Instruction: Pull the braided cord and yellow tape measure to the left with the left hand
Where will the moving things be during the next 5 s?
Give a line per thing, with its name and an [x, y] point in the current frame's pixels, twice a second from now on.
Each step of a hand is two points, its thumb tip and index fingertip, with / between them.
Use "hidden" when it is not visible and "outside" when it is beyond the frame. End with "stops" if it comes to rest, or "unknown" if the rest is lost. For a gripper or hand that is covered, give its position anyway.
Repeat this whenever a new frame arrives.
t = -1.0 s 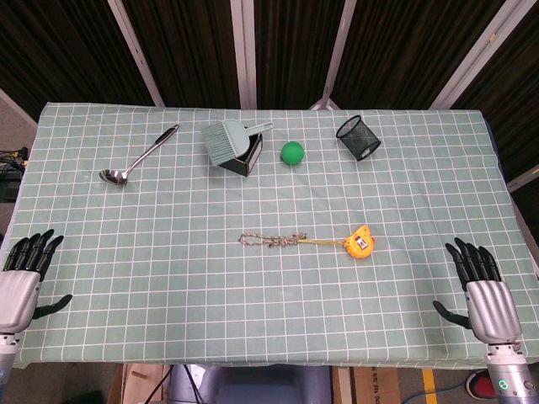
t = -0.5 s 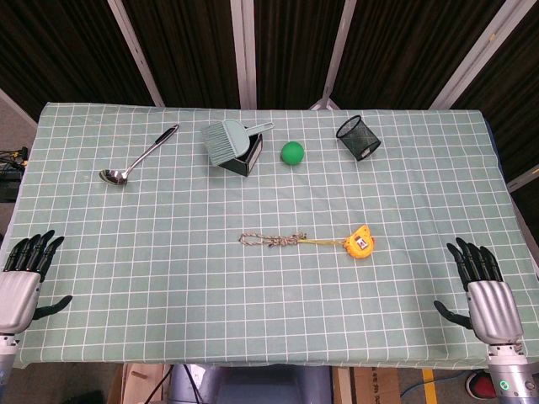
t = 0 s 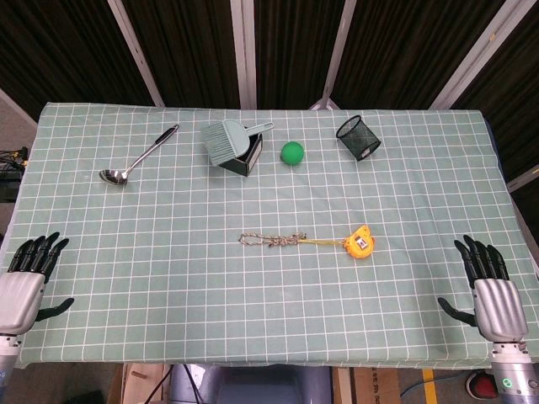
yellow tape measure: [359, 242] [359, 242] [359, 242] [359, 242] [359, 242] [359, 242] [359, 242] [359, 242] [359, 242] [346, 242] [301, 242]
braided cord: [273, 240] [273, 240] [273, 240] [273, 240] [273, 240] [273, 240] [273, 240] [274, 241] [274, 241] [262, 236] [216, 230]
left robot hand: [73, 300]/[68, 240] [105, 274]/[110, 218] [177, 247]/[188, 210] [218, 246]/[225, 227] [237, 246]/[241, 235] [246, 248]/[249, 239] [251, 249]/[253, 241] [252, 247]/[253, 242] [253, 245]/[254, 241] [237, 237]/[239, 233] [190, 228]/[191, 225]

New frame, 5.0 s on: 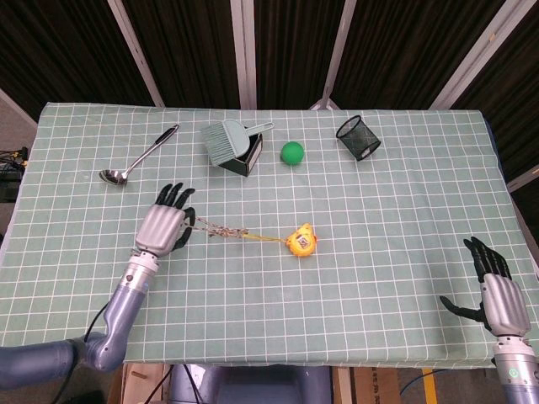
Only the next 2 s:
yellow tape measure: [301, 242] [223, 242] [172, 243] [156, 243] [156, 243]
braided cord: [216, 230] [136, 231] [87, 237] [75, 243] [75, 243]
left robot hand: [190, 228]/[191, 225] [105, 231]/[106, 227] [50, 232]/[50, 223] [43, 245]/[37, 211] [60, 261]/[45, 200]

